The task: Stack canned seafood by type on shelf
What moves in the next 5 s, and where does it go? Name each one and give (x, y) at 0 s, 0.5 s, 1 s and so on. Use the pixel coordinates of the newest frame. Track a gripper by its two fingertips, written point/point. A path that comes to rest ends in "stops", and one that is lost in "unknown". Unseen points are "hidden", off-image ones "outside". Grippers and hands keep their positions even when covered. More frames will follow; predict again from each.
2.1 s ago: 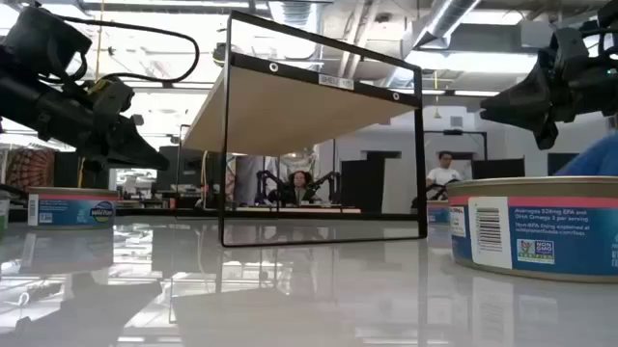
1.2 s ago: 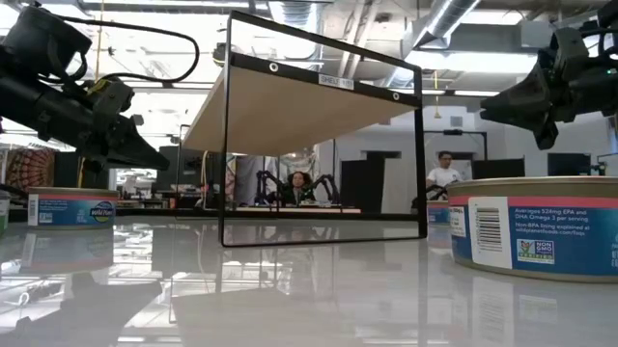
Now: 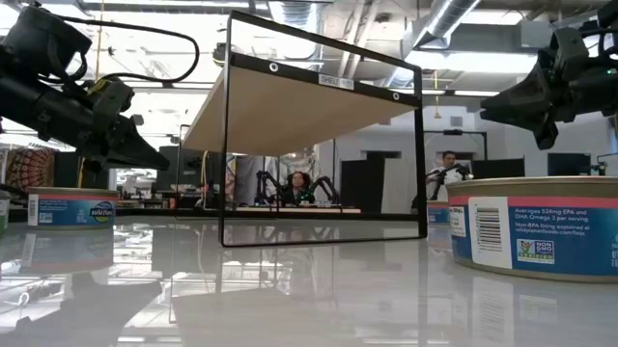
robot's left gripper: (163, 173)/(163, 173) (164, 171)/(164, 171) (165, 170)/(165, 170) (178, 120)/(178, 120) (172, 86)/(172, 85) (178, 59)/(175, 55) (178, 52)/(174, 46) (180, 55)/(176, 50) (174, 52)/(167, 44) (169, 47)/(161, 38) (170, 49)/(162, 40)
robot's right gripper: (479, 109)/(479, 117) (479, 107)/(478, 115) (479, 107)/(479, 117) (484, 87)/(482, 97) (469, 65)/(469, 73) (469, 130)/(473, 134) (455, 138)/(460, 144) (494, 165)/(487, 162) (512, 204)/(498, 192) (508, 226)/(498, 212) (518, 223)/(515, 220)

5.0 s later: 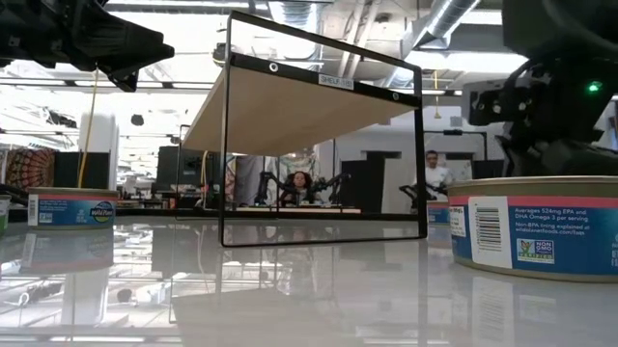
green-labelled seafood can: hidden hidden hidden hidden hidden hidden hidden (473, 196) (471, 196) (468, 200) (465, 206)
robot's left gripper: (170, 49)/(162, 40) (170, 53)/(162, 44) (170, 53)/(162, 45) (169, 55)/(162, 46) (169, 59)/(161, 51) (168, 62)/(161, 54) (168, 62)/(161, 54) (168, 66)/(160, 58) (167, 68)/(160, 60) (167, 69)/(160, 61) (166, 74)/(159, 65)
robot's right gripper: (518, 223)/(515, 220) (528, 227)/(525, 223) (526, 194)/(522, 191) (494, 170)/(485, 168) (494, 201)/(487, 202) (494, 211)/(491, 211) (483, 216)/(482, 216) (484, 185)/(483, 185) (467, 151)/(478, 158) (469, 184)/(490, 181) (491, 189)/(493, 184)

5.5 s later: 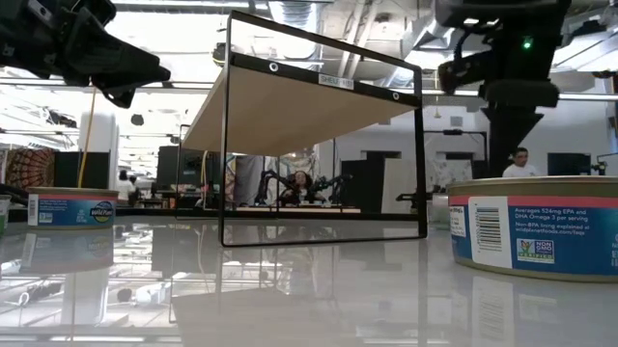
green-labelled seafood can: (462, 212) (464, 213) (467, 215) (473, 217) (474, 218) (476, 218) (478, 218) (478, 218) (479, 213) (483, 198) (492, 200)
robot's right gripper: (491, 168)/(491, 166) (484, 217)/(473, 201) (485, 222)/(481, 214) (499, 222)/(496, 217) (505, 222)/(501, 217) (502, 174)/(498, 172) (475, 198)/(468, 196) (471, 203)/(467, 204) (478, 215)/(477, 215) (481, 214)/(481, 214) (478, 163)/(474, 164)

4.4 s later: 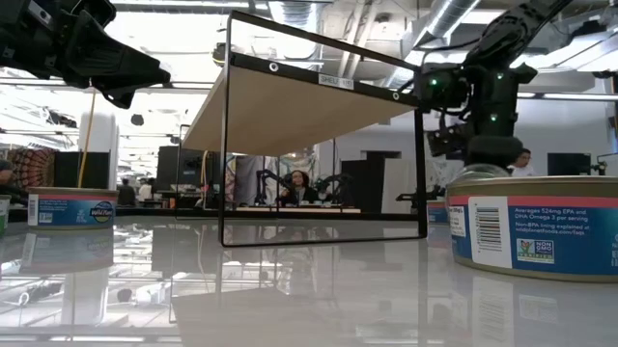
green-labelled seafood can: (481, 198) (491, 200) (500, 202) (493, 202) (484, 201) (401, 110) (343, 42) hidden (254, 72) (250, 70) (247, 70)
robot's left gripper: (166, 75)/(159, 67) (166, 75)/(158, 67) (166, 75)/(158, 66) (168, 75)/(161, 67) (148, 34)/(133, 24) (172, 30)/(167, 19) (179, 41)/(175, 29) (187, 61)/(187, 54) (211, 62)/(215, 66) (237, 70)/(241, 81) (233, 72)/(236, 79)
robot's right gripper: (478, 217)/(478, 217) (479, 171)/(477, 171) (496, 156)/(472, 159) (506, 187)/(482, 184) (489, 192)/(478, 189) (430, 123)/(424, 117) (324, 57)/(324, 46) (271, 86)/(270, 75) (259, 79)/(258, 69) (257, 77)/(256, 67) (262, 84)/(261, 72)

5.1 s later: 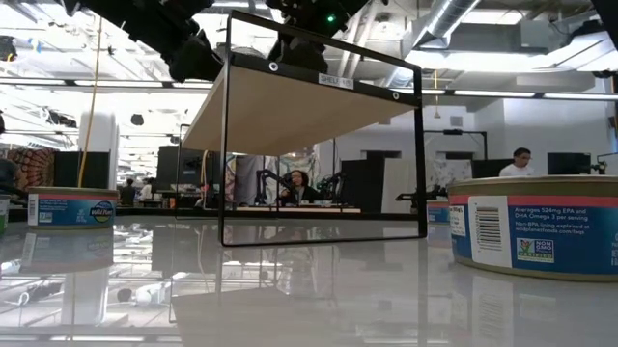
robot's left gripper: (232, 73)/(235, 79) (223, 97)/(226, 105) (229, 110)/(231, 120) (224, 98)/(221, 106) (242, 83)/(244, 90) (248, 37)/(244, 43) (221, 39)/(215, 43) (201, 26)/(198, 32) (200, 25)/(197, 30) (200, 24)/(198, 29) (199, 18)/(190, 19)
robot's right gripper: (266, 84)/(264, 70) (305, 51)/(304, 42) (324, 42)/(319, 37) (355, 19)/(350, 20) (417, 74)/(413, 77) (468, 162)/(476, 160) (503, 209)/(503, 194) (495, 212)/(495, 205) (500, 221)/(500, 221) (484, 185)/(483, 185) (455, 162)/(445, 159)

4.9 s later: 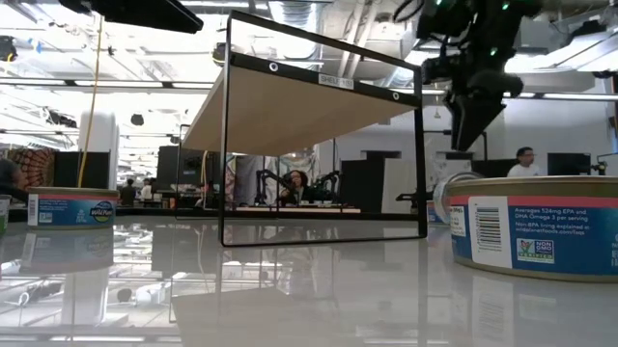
green-labelled seafood can: (463, 200) (457, 200) (451, 193) (405, 101) (338, 44) (299, 12) (294, 2) (289, 0) (250, 50) hidden hidden
robot's left gripper: (200, 22)/(195, 26) (186, 6)/outside outside outside/(220, 20) outside/(239, 17) outside/(262, 23) outside/(271, 19) outside/(272, 11) (243, 38)/(239, 52) (240, 88)/(235, 100) (243, 87)/(236, 105)
robot's right gripper: (458, 153)/(451, 151) (459, 185)/(445, 184) (457, 187)/(450, 186) (404, 99)/(403, 106) (341, 31)/(341, 51) (309, 1)/(308, 26) outside/(301, 10) outside/(293, 12) outside/(334, 23) outside/(333, 8) outside/(337, 8)

